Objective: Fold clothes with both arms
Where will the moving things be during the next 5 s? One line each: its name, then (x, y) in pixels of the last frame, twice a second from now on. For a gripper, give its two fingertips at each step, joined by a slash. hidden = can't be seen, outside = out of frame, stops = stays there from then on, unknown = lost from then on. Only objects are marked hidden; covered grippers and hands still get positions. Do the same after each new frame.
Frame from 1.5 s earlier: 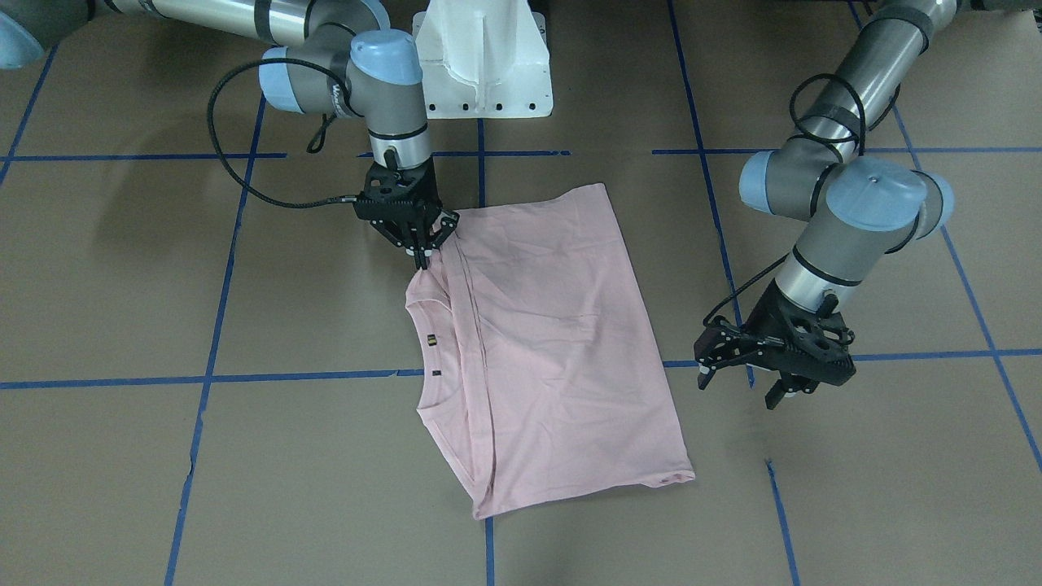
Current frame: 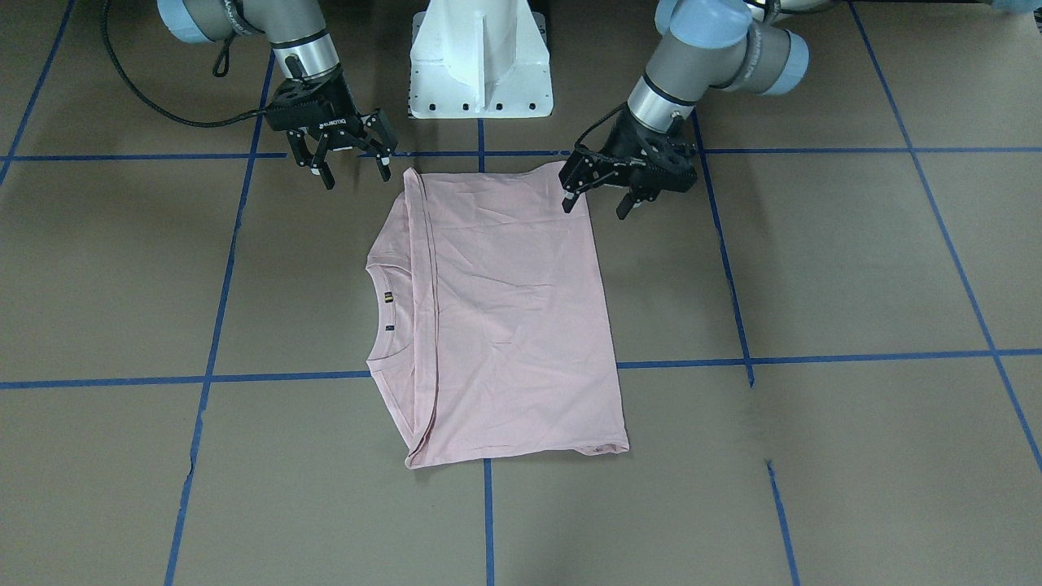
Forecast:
robot's left gripper: (616, 218)/(567, 211) (585, 182)/(555, 185) (579, 168)/(551, 171) (579, 164)/(552, 167) (582, 164)/(554, 167) (578, 165)/(556, 167) (575, 165)/(558, 167) (567, 166)/(566, 166) (562, 162)/(562, 162) stops
robot's right gripper: (388, 184)/(336, 192) (391, 178)/(339, 187) (392, 172)/(340, 183) (393, 172)/(341, 182) (393, 172)/(341, 183) (393, 172)/(341, 183) (393, 172)/(342, 182) (395, 172)/(343, 182) (430, 180)/(389, 184) (437, 199)/(400, 200) (431, 209)/(399, 208)

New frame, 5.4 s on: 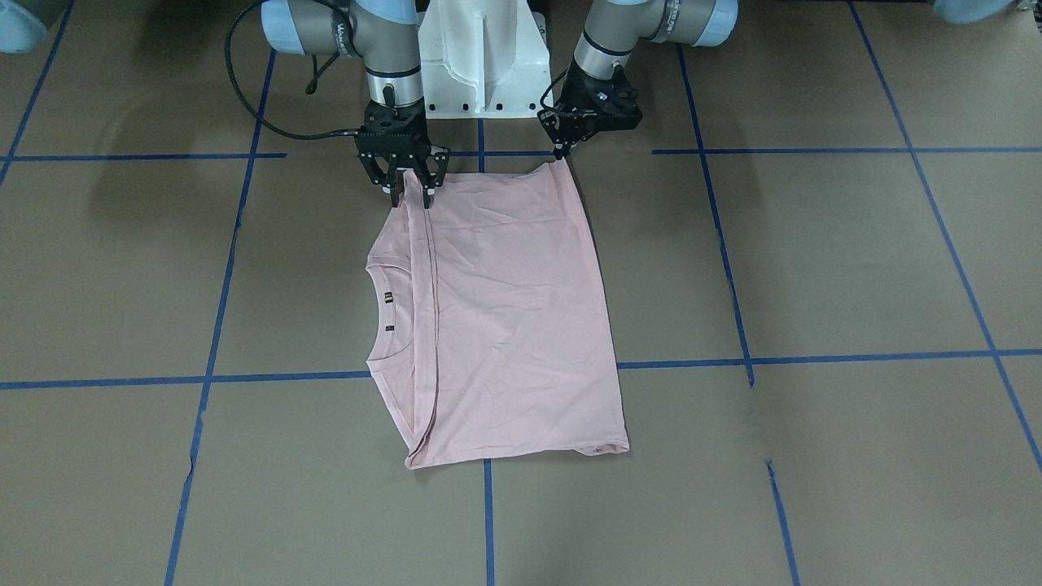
pink T-shirt: (497, 319) (497, 319) (497, 319) (497, 318) (497, 317) (492, 281) (488, 241) (485, 224) (486, 248) (491, 274) (499, 292)
robot's left gripper: (558, 158)/(558, 158) (559, 158)/(558, 158) (559, 158)/(559, 158) (559, 158)/(558, 158) (558, 158)/(558, 158) (556, 154)/(556, 154) (558, 87)/(558, 87) (569, 54)/(569, 54) (581, 140)/(581, 140) (597, 226)/(596, 226) (626, 316)/(625, 316)
robot's right gripper: (428, 210)/(400, 209) (427, 209)/(397, 209) (427, 207)/(393, 206) (426, 208)/(395, 206) (421, 209)/(402, 208) (416, 205)/(413, 204) (410, 150)/(408, 150) (397, 114)/(394, 114) (409, 182)/(406, 182) (420, 267)/(417, 267) (434, 349)/(428, 348)

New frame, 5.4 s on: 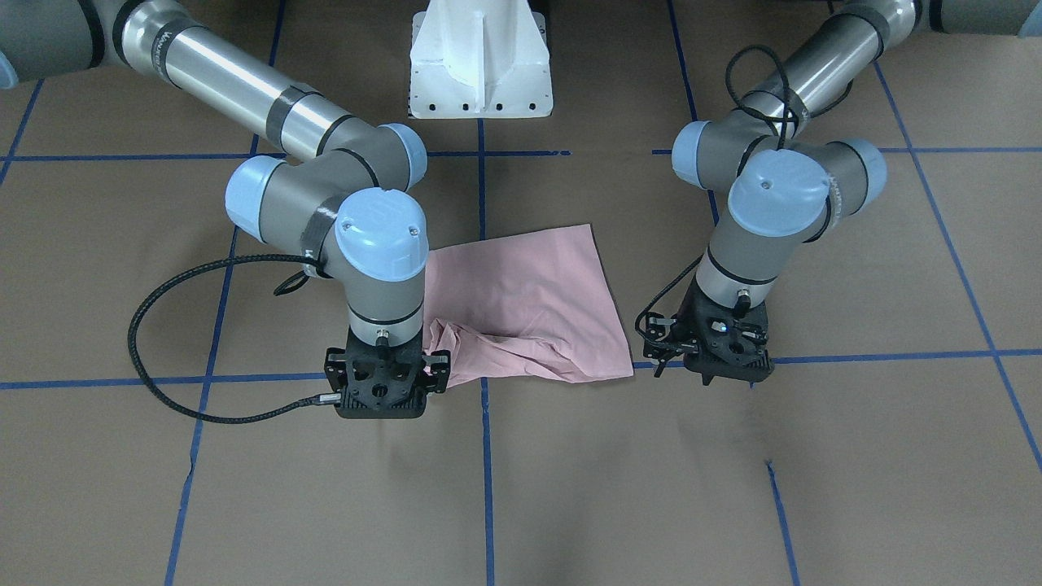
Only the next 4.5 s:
robot's left gripper: (698, 379)/(657, 372) (745, 359)/(680, 343) (936, 347)/(855, 319) outside outside outside outside stops
robot's right gripper: (420, 406)/(370, 406) (394, 399)/(323, 406) (191, 407)/(107, 427) outside outside outside outside outside stops

